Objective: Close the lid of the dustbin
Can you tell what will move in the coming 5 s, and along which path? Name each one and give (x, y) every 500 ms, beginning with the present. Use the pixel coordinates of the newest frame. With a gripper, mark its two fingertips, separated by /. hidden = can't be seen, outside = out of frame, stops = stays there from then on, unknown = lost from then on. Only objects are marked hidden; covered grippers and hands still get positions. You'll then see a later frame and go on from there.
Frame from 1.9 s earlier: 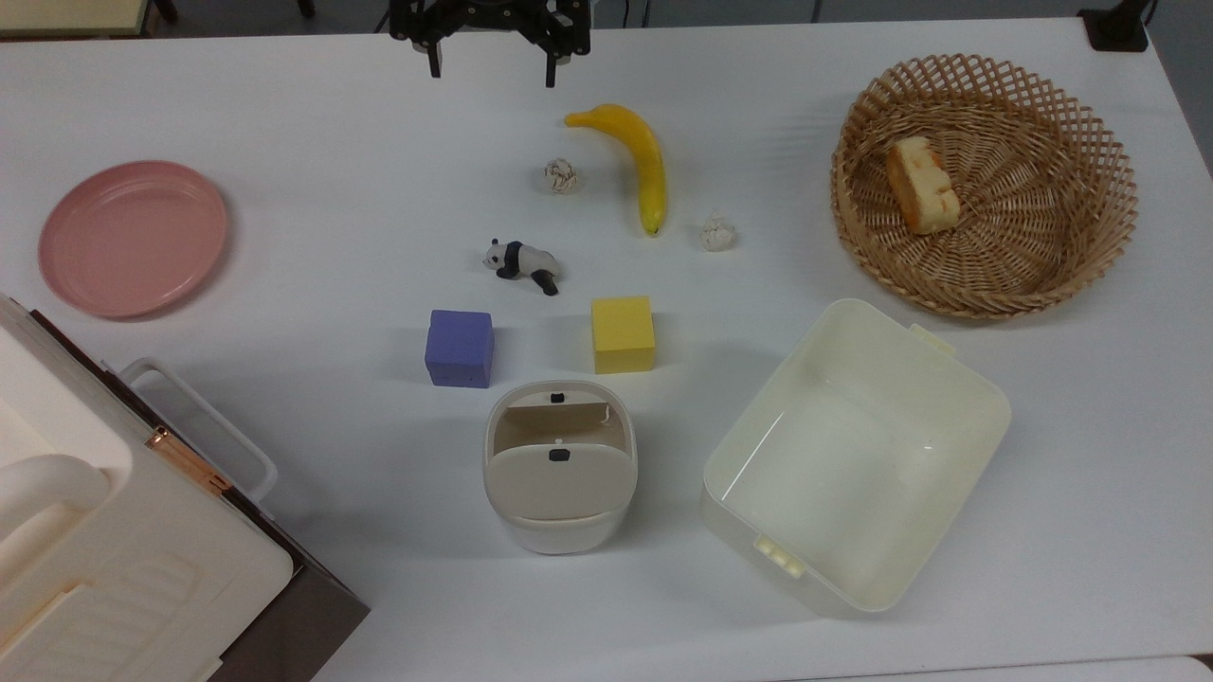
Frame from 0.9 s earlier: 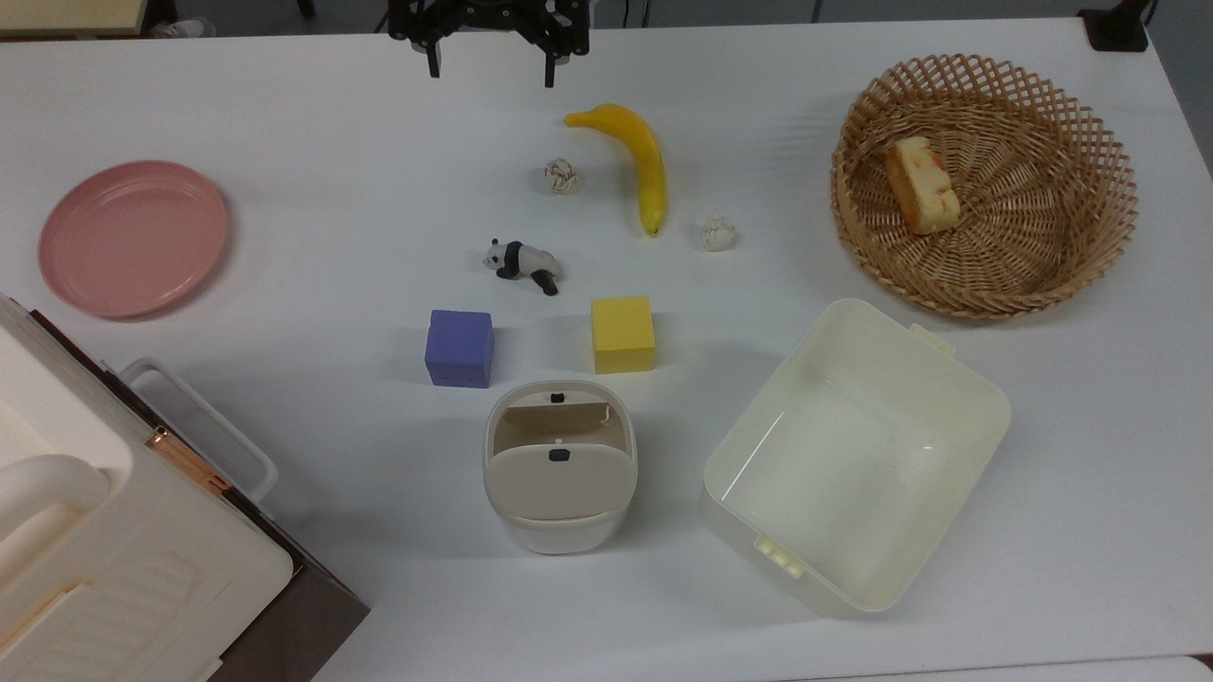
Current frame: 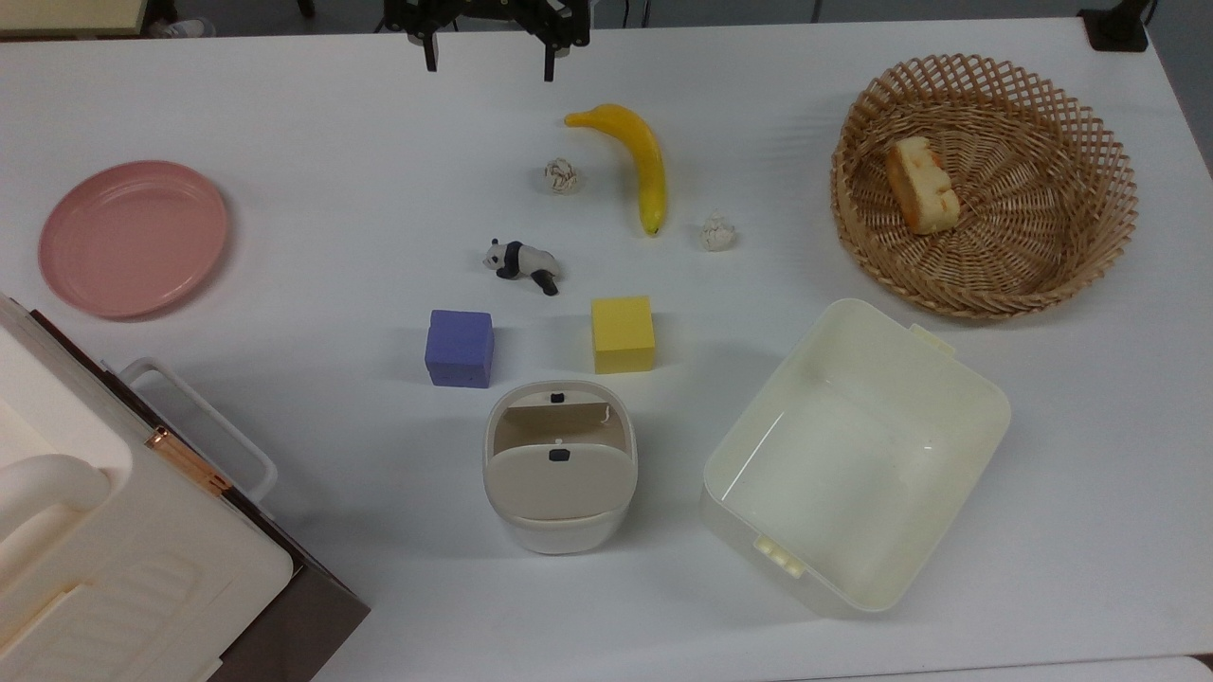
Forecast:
gripper: (441, 67)/(546, 76) (444, 69)/(545, 76) (485, 82)/(505, 83) (495, 85)/(496, 85) (494, 115)/(495, 115) (504, 187)/(506, 187) (505, 275)/(506, 275) (511, 329)/(512, 329) (498, 349)/(499, 349) (500, 359)/(502, 360) (510, 363)/(511, 363)

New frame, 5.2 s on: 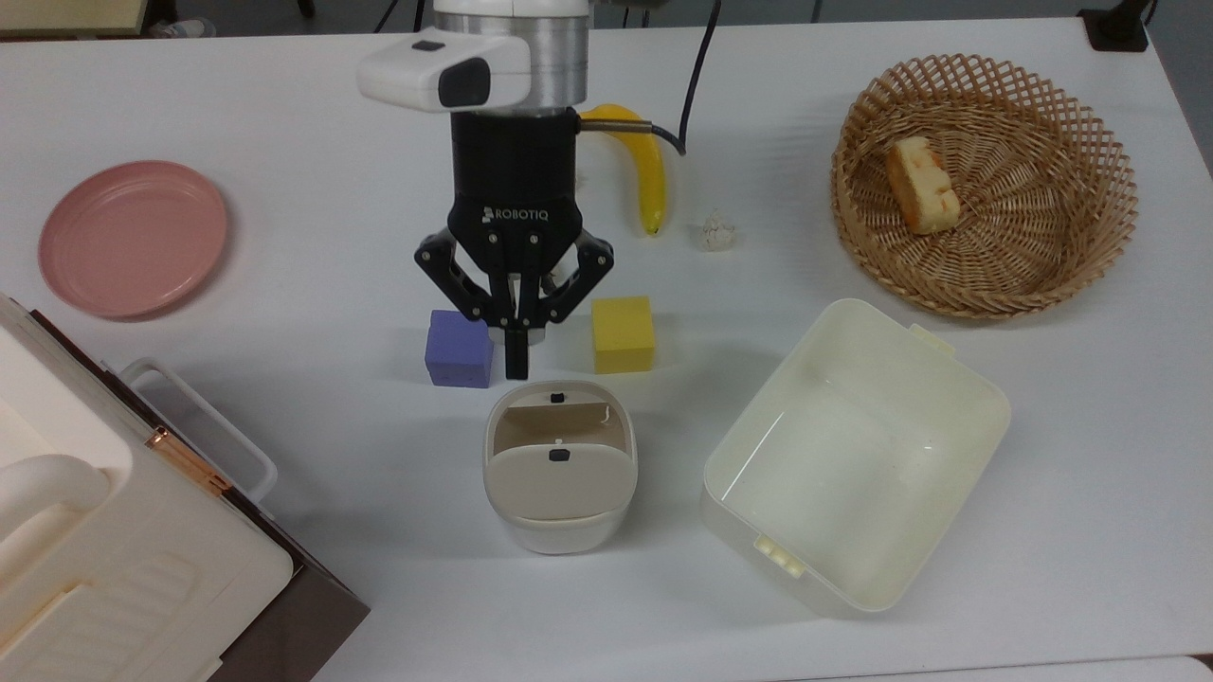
white dustbin lid: (559, 481) (559, 481) (559, 480) (559, 470) (559, 457) stops
gripper: (516, 378)/(517, 378) (527, 426)/(528, 426) (538, 465)/(540, 465) (544, 472)/(545, 472) (559, 441)/(560, 441) (574, 435)/(575, 435) (567, 425)/(568, 425) (507, 295)/(508, 295) (493, 141)/(494, 142) (461, 73)/(509, 76) (431, 62)/(539, 67)

